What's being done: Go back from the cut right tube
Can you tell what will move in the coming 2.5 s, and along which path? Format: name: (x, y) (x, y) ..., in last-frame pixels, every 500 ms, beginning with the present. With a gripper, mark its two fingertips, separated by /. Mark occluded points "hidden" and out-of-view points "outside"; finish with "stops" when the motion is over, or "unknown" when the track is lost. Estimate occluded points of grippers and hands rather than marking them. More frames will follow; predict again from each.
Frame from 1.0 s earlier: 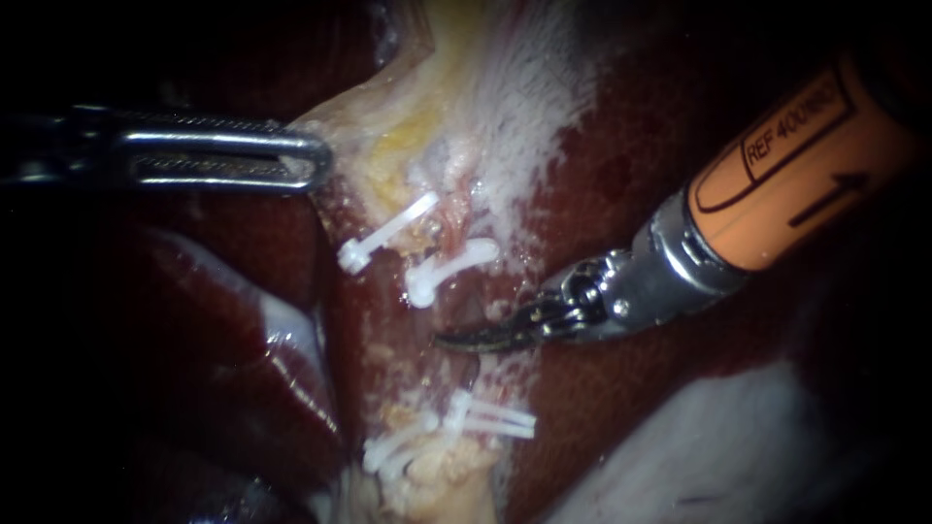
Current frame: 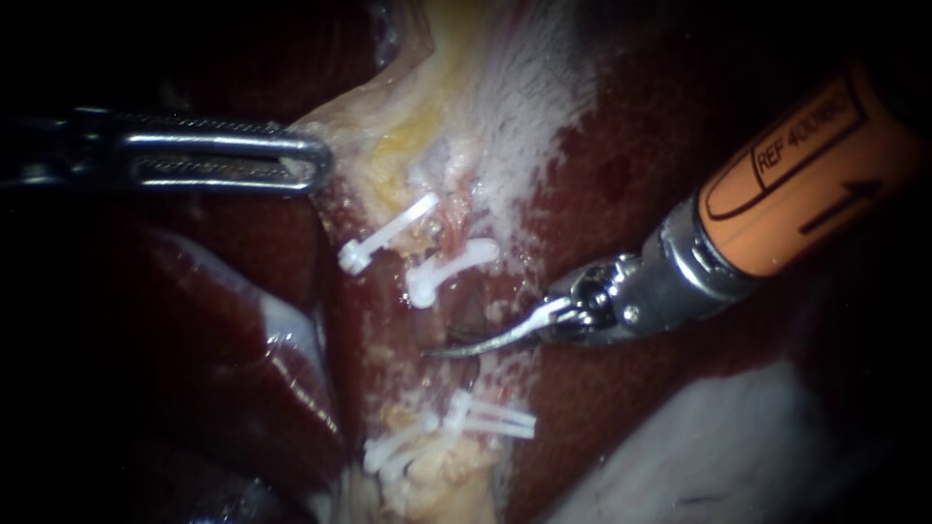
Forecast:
gallbladder with clipped tubes: (417, 143) (415, 143) (416, 145) (420, 148) (430, 152) (439, 156)
left gripper: (326, 153)/(325, 173) (323, 154)/(322, 175) (323, 157)/(323, 177) (334, 165)/(334, 184) (361, 192)/(360, 210) (388, 219)/(385, 235)
right gripper: (431, 342)/(424, 354) (482, 345)/(475, 378) (536, 329)/(548, 397) (551, 285)/(572, 364) (564, 275)/(586, 356) (576, 265)/(600, 348)

